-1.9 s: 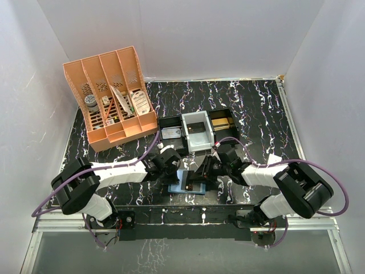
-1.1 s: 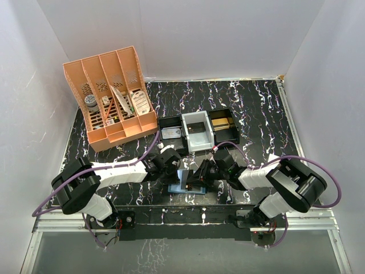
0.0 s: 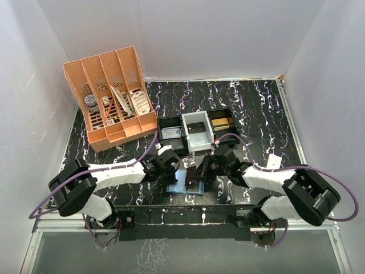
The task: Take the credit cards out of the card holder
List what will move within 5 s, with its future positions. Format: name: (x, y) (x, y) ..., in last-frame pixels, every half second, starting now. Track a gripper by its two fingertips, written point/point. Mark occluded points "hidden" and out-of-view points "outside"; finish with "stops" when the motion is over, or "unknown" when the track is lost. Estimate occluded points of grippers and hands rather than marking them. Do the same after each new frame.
black credit card: (192, 176) (198, 168) (204, 161) (205, 155) (207, 148) (216, 140) (209, 133) (204, 131) (202, 135) (200, 133) (199, 130)
robot's left gripper: (177, 181)/(177, 181) (174, 175)/(178, 175) (182, 179)/(184, 179) (171, 177)/(181, 177) (166, 163)/(185, 165) (140, 150)/(159, 148) (129, 154)/(149, 152) (120, 147)/(141, 147) (114, 144)/(136, 144) (116, 144)/(138, 144) (122, 146)/(142, 146)
robot's right gripper: (191, 176)/(191, 176) (198, 169)/(198, 169) (204, 161)/(204, 161) (204, 156)/(204, 156) (207, 149)/(207, 149) (215, 141)/(215, 141) (208, 133)/(208, 133) (203, 131)/(203, 131) (201, 136)/(201, 136) (199, 138)/(199, 138) (202, 126)/(202, 126)

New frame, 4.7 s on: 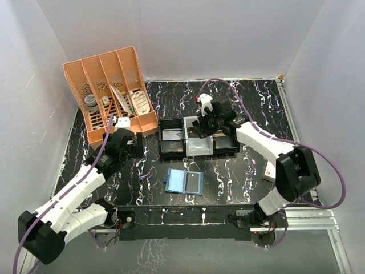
robot's left gripper: (118, 145)/(139, 145) (119, 145)/(139, 143) (119, 144)/(138, 139) (118, 147)/(138, 142) (118, 147)/(138, 142) (117, 149)/(137, 144) (117, 150)/(137, 145) (124, 147)/(143, 143) (149, 148)/(163, 149) (167, 160)/(180, 164) (174, 168)/(187, 171)
robot's right gripper: (199, 130)/(199, 130) (202, 127)/(202, 127) (199, 122)/(199, 122) (199, 126)/(199, 126) (198, 127)/(198, 127) (197, 128)/(198, 125) (197, 134)/(199, 126) (192, 121)/(200, 110) (199, 134)/(215, 132) (202, 144)/(210, 147) (200, 160)/(204, 163)

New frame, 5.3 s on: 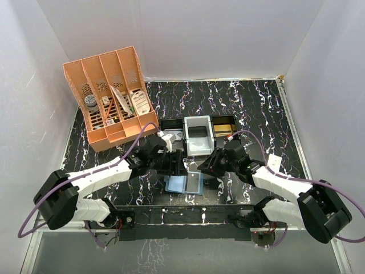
blue card holder: (185, 182) (185, 182) (182, 182) (182, 181) (180, 181) (180, 181) (178, 180) (177, 180) (177, 179) (177, 182) (176, 184)
black credit card: (193, 183) (193, 183) (190, 182) (189, 182) (187, 182) (187, 182) (185, 182) stops
robot's left gripper: (177, 171)/(188, 174) (181, 175)/(189, 176) (181, 179)/(188, 180) (184, 180)/(185, 180) (184, 178)/(184, 178) (180, 181)/(183, 180) (179, 180)/(183, 180) (178, 180)/(182, 180) (178, 180)/(178, 180) (179, 183)/(179, 183) (177, 179)/(179, 179)
robot's right gripper: (199, 168)/(201, 170) (196, 177)/(197, 178) (195, 179)/(195, 180) (194, 180)/(195, 180) (195, 180)/(196, 180) (196, 179)/(197, 180) (190, 177)/(192, 178) (188, 182)/(189, 183) (187, 182)/(188, 183) (189, 177)/(190, 178) (189, 176)/(191, 177)

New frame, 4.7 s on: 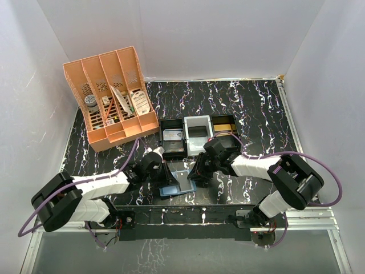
robot's left gripper: (179, 183)/(179, 183) (175, 179)/(179, 178) (171, 180)/(174, 180) (167, 184)/(168, 184) (168, 184)/(168, 184) (167, 185)/(168, 185) (166, 185)/(167, 185) (163, 177)/(170, 177) (175, 183)/(179, 182) (175, 185)/(177, 184) (174, 185)/(175, 184)
robot's right gripper: (189, 177)/(191, 178) (192, 174)/(194, 175) (187, 174)/(189, 175) (187, 176)/(189, 177) (186, 177)/(188, 178) (187, 175)/(188, 176) (183, 177)/(185, 178) stops

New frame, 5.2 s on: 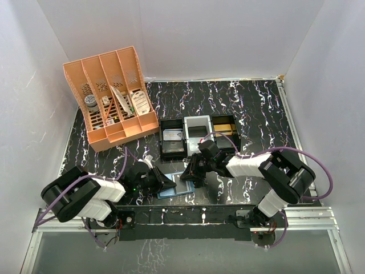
black credit card: (181, 183) (180, 183) (179, 183) (177, 182) (176, 182) (176, 182) (174, 182) (173, 182) stops

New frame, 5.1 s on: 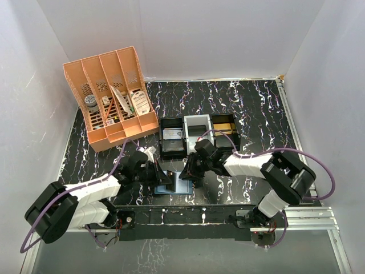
black credit card: (171, 180) (168, 169) (171, 159) (178, 156) (180, 156) (182, 155) (184, 155) (184, 155) (188, 149) (202, 136) (206, 128)
robot's left gripper: (172, 181)/(172, 181) (169, 170)/(169, 170) (172, 160)/(172, 160) (179, 159)/(179, 159) (180, 162)/(180, 162) (180, 163)/(181, 164) (182, 164)/(182, 164) (181, 164)/(181, 164) (172, 161)/(180, 163) (151, 154)/(168, 153) (136, 143)/(153, 142)
robot's right gripper: (180, 177)/(182, 177) (181, 157)/(189, 160) (190, 151)/(200, 151) (181, 155)/(186, 155) (182, 154)/(183, 154) (184, 153)/(184, 153) (185, 152)/(185, 152) (184, 154)/(184, 154) (187, 149)/(187, 149) (203, 135)/(203, 135) (205, 126)/(205, 126)

